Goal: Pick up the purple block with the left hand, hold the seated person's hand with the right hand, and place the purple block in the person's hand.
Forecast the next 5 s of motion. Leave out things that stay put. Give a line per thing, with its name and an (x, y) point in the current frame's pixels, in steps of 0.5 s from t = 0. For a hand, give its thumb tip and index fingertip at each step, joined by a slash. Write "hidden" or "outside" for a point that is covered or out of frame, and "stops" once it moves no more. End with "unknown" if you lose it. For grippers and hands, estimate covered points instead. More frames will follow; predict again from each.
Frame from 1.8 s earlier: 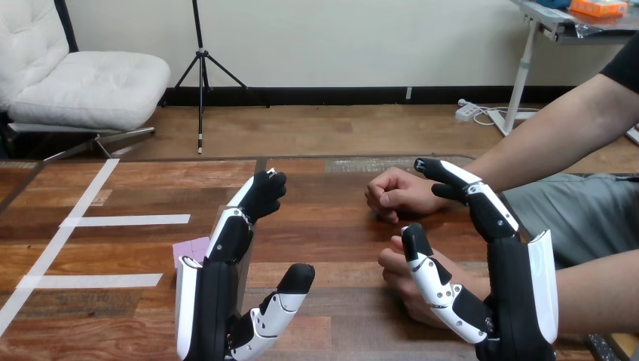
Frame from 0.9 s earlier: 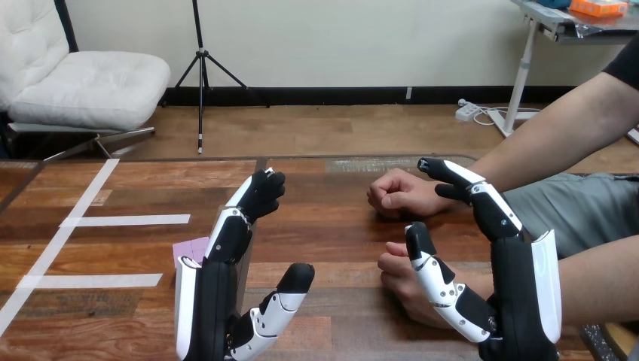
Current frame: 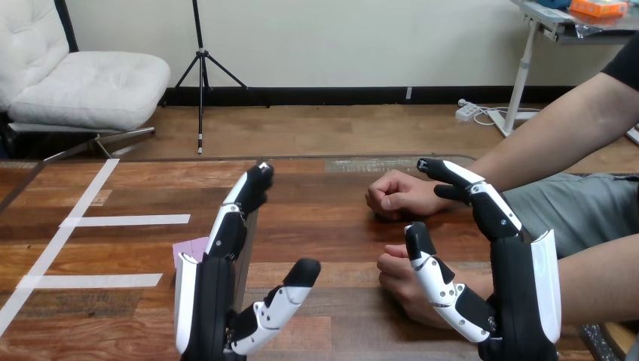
left robot hand: (313, 262)/(268, 165) (302, 247)/(244, 152) (271, 229)/(203, 132) (246, 225)/(171, 133) (248, 235)/(178, 142) (250, 244)/(186, 151) (252, 252)/(192, 161) (253, 261)/(197, 171) (255, 270)/(203, 180) stops

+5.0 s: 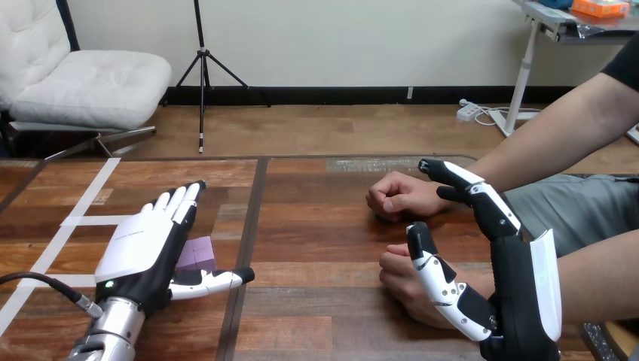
left robot hand: (253, 273)/(204, 183) (245, 272)/(199, 185) (238, 269)/(194, 186) (233, 267)/(193, 189) (233, 270)/(193, 195) (233, 275)/(193, 200) (233, 274)/(191, 199) (231, 270)/(191, 197) (226, 265)/(193, 204) (227, 265)/(196, 207) (228, 262)/(198, 205)

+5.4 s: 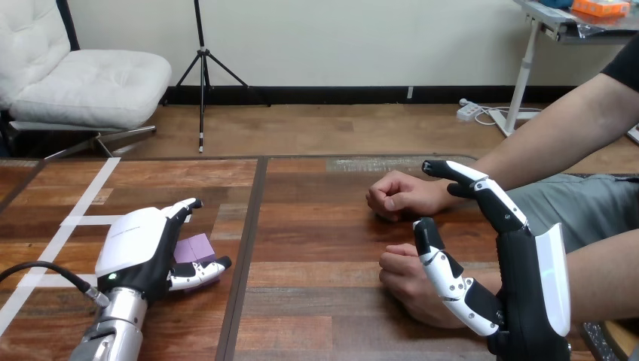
purple block: (196, 263) (194, 263) (192, 263) (191, 263) (191, 265) (191, 265) (193, 265) (198, 260) (211, 250) (220, 250) (226, 246)
left robot hand: (230, 260)/(201, 203) (226, 259)/(202, 207) (223, 258)/(204, 211) (220, 258)/(205, 214) (223, 259)/(205, 217) (223, 259)/(205, 217) (224, 259)/(206, 217) (228, 253)/(209, 212) (237, 234)/(211, 198) (243, 233)/(213, 196) (247, 229)/(216, 191)

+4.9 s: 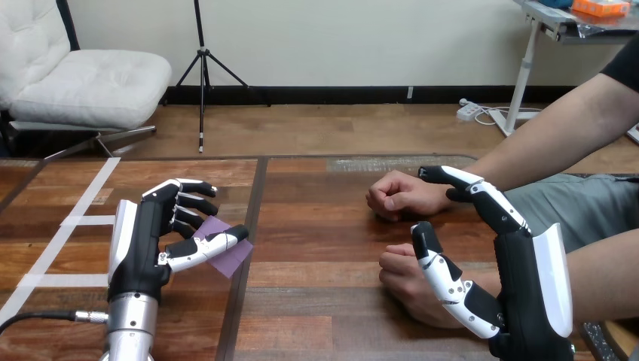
purple block: (225, 247) (230, 241) (242, 245) (253, 248) (261, 249) (265, 249) stops
left robot hand: (247, 230)/(216, 192) (251, 223)/(220, 185) (261, 228)/(229, 188) (271, 232)/(237, 190) (277, 234)/(243, 190) (281, 235)/(247, 191) (283, 237)/(249, 192) (284, 238)/(250, 191) stops
right robot hand: (419, 224)/(419, 173) (421, 226)/(422, 174) (422, 260)/(430, 177) (433, 294)/(442, 185) (479, 328)/(470, 212) (502, 342)/(482, 234) (507, 344)/(477, 249) (510, 346)/(474, 262) (509, 346)/(475, 269) stops

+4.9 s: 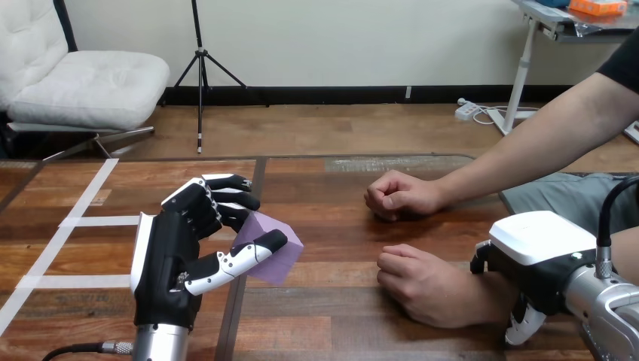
right robot hand: (507, 341)/(474, 269) (510, 347)/(480, 274) (508, 339)/(479, 268) (507, 332)/(478, 262) (506, 331)/(481, 268) (503, 331)/(483, 275) stops

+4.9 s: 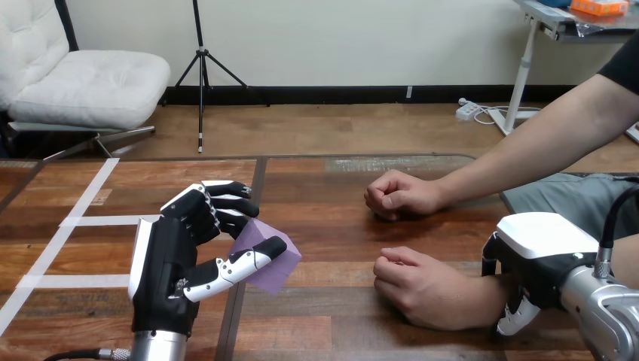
right robot hand: (499, 330)/(485, 278) (499, 330)/(485, 278) (498, 332)/(483, 275) (497, 334)/(481, 273) (495, 334)/(477, 272) (491, 334)/(472, 270) (489, 329)/(472, 269) (487, 325)/(471, 268) stops

